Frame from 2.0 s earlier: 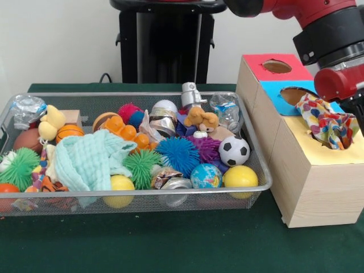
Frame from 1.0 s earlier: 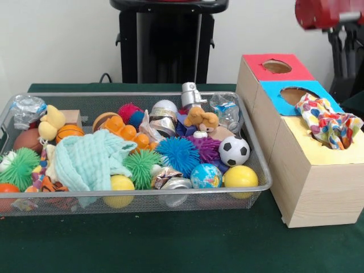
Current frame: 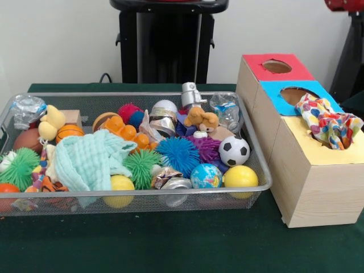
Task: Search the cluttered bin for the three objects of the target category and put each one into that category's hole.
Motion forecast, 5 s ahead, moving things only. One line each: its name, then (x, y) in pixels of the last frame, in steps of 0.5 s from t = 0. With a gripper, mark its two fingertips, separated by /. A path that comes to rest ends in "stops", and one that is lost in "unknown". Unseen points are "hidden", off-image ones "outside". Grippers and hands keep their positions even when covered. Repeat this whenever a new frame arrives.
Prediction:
colorful polka-dot cloth: (328, 121) (328, 121) (328, 121) (329, 122) (334, 123) (336, 123) (334, 126) (333, 128) stops
gripper: (363, 64)/(363, 64) (346, 95)/(346, 95) (321, 109)/(321, 109) (304, 124)/(304, 124) (306, 135)/(306, 135) (318, 133)/(318, 133) (318, 142)/(318, 142) (328, 150)/(328, 150) stops

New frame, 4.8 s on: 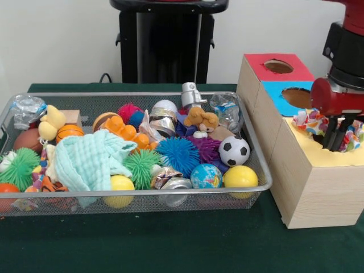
colorful polka-dot cloth: (332, 129) (332, 129) (331, 130) (330, 134) (331, 134) (331, 127) (330, 117) stops
gripper: (329, 151)/(329, 151) (329, 151)/(329, 151) (331, 151)/(331, 151) (333, 171)/(333, 171) (333, 174)/(333, 174) (335, 169)/(335, 169) (331, 126)/(331, 126) (324, 87)/(324, 87) (327, 86)/(327, 86) (328, 102)/(328, 102) (329, 127)/(329, 127)

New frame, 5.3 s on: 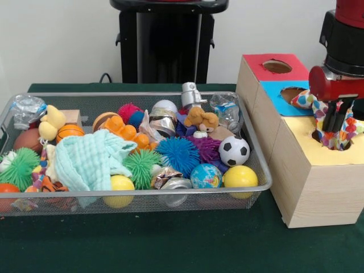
colorful polka-dot cloth: (331, 118) (331, 119) (331, 123) (331, 126) (329, 123) (322, 113) (319, 111) stops
gripper: (330, 133)/(330, 133) (331, 137)/(331, 137) (332, 167)/(332, 167) (334, 174)/(334, 174) (333, 174)/(333, 174) (322, 125)/(322, 125) (329, 66)/(329, 66) (331, 59)/(331, 59) (308, 64)/(308, 64) (273, 66)/(273, 66) (268, 82)/(268, 82)

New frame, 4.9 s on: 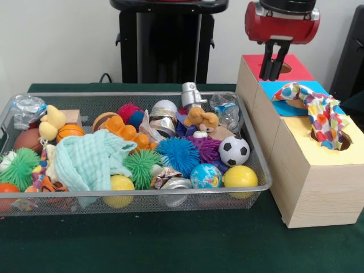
gripper: (266, 81)/(266, 81) (272, 81)/(272, 81) (274, 65)/(274, 65) (287, 65)/(287, 65) (294, 94)/(294, 94) (302, 117)/(302, 117) (305, 125)/(305, 125) (307, 118)/(307, 118) (315, 100)/(315, 100) (338, 90)/(338, 90) (357, 88)/(357, 88)

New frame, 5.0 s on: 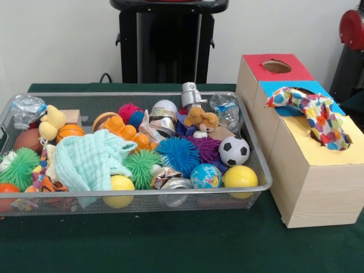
gripper: (358, 88)/(358, 88) (341, 83)/(341, 83) (297, 66)/(297, 66) (283, 67)/(283, 67) (301, 70)/(301, 70) (317, 73)/(317, 73) (332, 80)/(332, 80) (342, 89)/(331, 90) (347, 94)/(317, 95) (337, 100)/(306, 102) (311, 122)/(282, 124)

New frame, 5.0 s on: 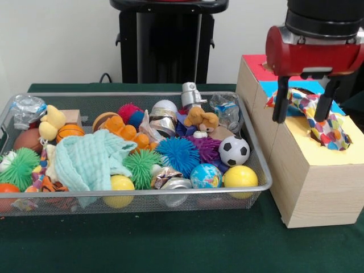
gripper: (311, 122)/(282, 124) (324, 134)/(295, 137) (321, 126)/(293, 129) (328, 113)/(300, 117) (333, 97)/(306, 100) (322, 97)/(296, 101) (316, 103)/(291, 107) (317, 110)/(293, 115) (320, 110)/(297, 115) (327, 108)/(304, 113) (328, 109)/(305, 114)

